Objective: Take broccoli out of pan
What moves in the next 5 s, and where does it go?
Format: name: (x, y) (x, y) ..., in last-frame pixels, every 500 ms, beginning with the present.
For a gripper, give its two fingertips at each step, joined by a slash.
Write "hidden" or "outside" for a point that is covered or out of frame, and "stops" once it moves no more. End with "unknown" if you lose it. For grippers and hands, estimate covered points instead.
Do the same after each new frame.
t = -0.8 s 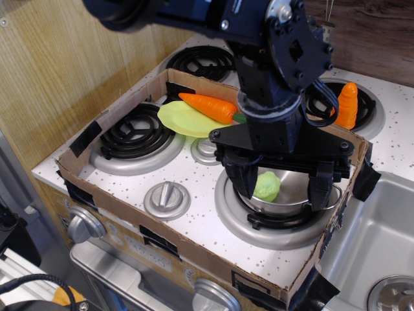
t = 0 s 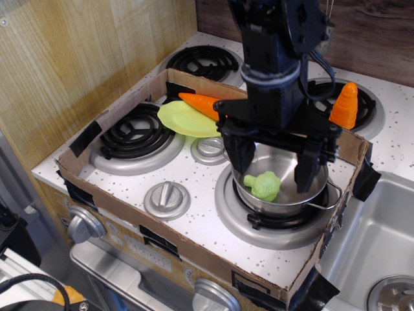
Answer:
green toy broccoli: (264, 186) (264, 186) (264, 186) (264, 186) (263, 187) (263, 190) (267, 184) (270, 157) (216, 127) (160, 154) (136, 184)
black robot gripper: (241, 172)/(302, 191) (247, 169)/(303, 188) (253, 166)/(304, 185) (257, 167)/(304, 185) (246, 177)/(291, 196) (253, 183)/(285, 200) (260, 179)/(287, 194) (261, 152)/(293, 167) (206, 121)/(239, 135) (155, 147)/(182, 162) (131, 175)/(156, 191)

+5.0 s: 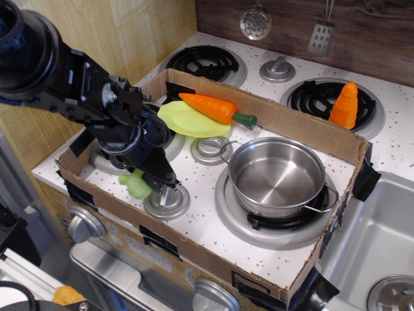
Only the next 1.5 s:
black robot gripper: (131, 175)/(156, 191) (119, 170)/(159, 195) (141, 139)/(182, 169) (169, 107)/(218, 132)

